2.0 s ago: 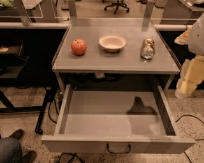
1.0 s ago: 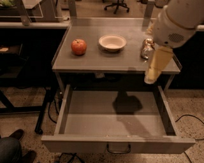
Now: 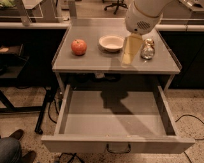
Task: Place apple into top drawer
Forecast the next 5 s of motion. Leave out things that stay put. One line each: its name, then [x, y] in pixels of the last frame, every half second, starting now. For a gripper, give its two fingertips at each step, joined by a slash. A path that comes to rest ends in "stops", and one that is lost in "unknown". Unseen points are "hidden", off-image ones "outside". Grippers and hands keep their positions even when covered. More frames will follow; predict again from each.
robot gripper with yellow fingers: [125, 65]/[126, 23] [112, 56]/[113, 18] [103, 52]/[105, 15] [88, 49]/[90, 15] [83, 47]/[85, 14] [82, 47]/[84, 14] [79, 46]/[81, 15] [77, 48]/[79, 17] [75, 49]/[76, 19] [76, 51]/[77, 22] [77, 54]/[78, 26]

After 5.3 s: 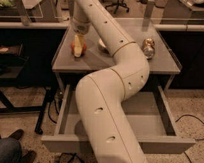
red apple: [79, 47] [79, 47] [79, 46] [79, 46] [80, 35] [86, 17] [89, 9] [94, 20] [104, 35] [104, 41] [105, 46]
robot gripper with yellow fingers: [77, 55]/[78, 28] [79, 56]/[80, 33] [80, 53]/[80, 41] [80, 53]/[80, 41] [81, 43]/[81, 30] [86, 28]/[85, 13] [89, 21]/[88, 5] [94, 32]/[93, 15] [102, 47]/[102, 30] [102, 53]/[103, 35] [103, 58]/[103, 40]

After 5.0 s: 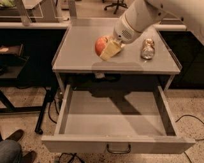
red apple: [105, 46] [104, 58] [103, 68] [104, 74] [108, 82] [110, 88] [110, 94] [110, 101] [109, 107] [109, 112] [110, 117]
robot gripper with yellow fingers: [103, 58]/[103, 40] [101, 70]/[102, 52] [99, 81]/[100, 62] [101, 85]/[102, 68] [105, 92]/[105, 76] [108, 98]/[108, 83] [107, 104]/[108, 89] [107, 110]/[108, 96] [106, 116]/[107, 103] [106, 121]/[107, 108] [106, 126]/[107, 113]

